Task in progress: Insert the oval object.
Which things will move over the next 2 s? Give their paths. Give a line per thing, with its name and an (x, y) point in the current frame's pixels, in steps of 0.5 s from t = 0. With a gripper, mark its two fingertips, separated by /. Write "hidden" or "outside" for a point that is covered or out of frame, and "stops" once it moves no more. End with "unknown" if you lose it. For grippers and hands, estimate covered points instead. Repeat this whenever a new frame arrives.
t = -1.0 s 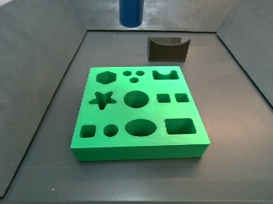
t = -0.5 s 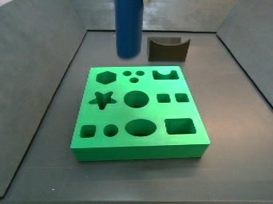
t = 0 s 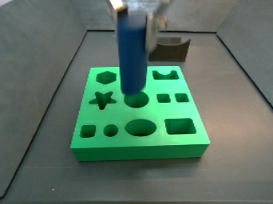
blue oval peg: (133, 54) (130, 89) (134, 105) (137, 111) (140, 109)
robot gripper: (119, 41)/(150, 50) (120, 75)/(143, 89) (129, 91)/(144, 109) (136, 93)/(141, 116) (141, 91)/(141, 114)

